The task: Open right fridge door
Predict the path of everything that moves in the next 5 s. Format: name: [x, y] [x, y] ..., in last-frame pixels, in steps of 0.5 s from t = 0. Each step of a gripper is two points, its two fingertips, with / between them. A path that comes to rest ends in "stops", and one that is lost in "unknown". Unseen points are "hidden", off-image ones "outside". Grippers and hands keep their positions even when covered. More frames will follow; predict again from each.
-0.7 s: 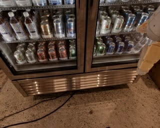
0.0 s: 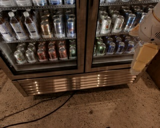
steel-framed glass fridge door: [122, 34] [122, 34] [122, 34] [122, 34] [122, 34] [122, 35] [123, 36] [118, 36] [124, 40] [125, 44] [129, 49]
robot gripper: [129, 33]/[134, 74] [111, 39]/[117, 74] [108, 40]/[114, 74] [112, 39]/[118, 73] [117, 38]/[121, 73] [115, 32]/[119, 67] [112, 25]/[117, 60] [110, 21]/[115, 56] [110, 21]/[115, 56] [111, 21]/[115, 56] [111, 22]/[116, 56]

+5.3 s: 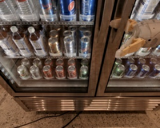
steel-framed glass fridge door: [133, 51] [133, 51] [133, 51] [132, 48] [131, 45] [115, 41] [98, 39] [97, 39] [97, 39] [97, 38] [96, 36]
robot gripper: [110, 24]/[116, 56] [110, 24]/[110, 46] [110, 25]/[107, 35] [113, 22]/[107, 34] [115, 21]/[108, 33] [108, 28]/[106, 32] [104, 26]/[104, 28] [101, 45]/[100, 48] [97, 65]/[97, 67] [95, 77]/[94, 80] [94, 77]/[94, 79]

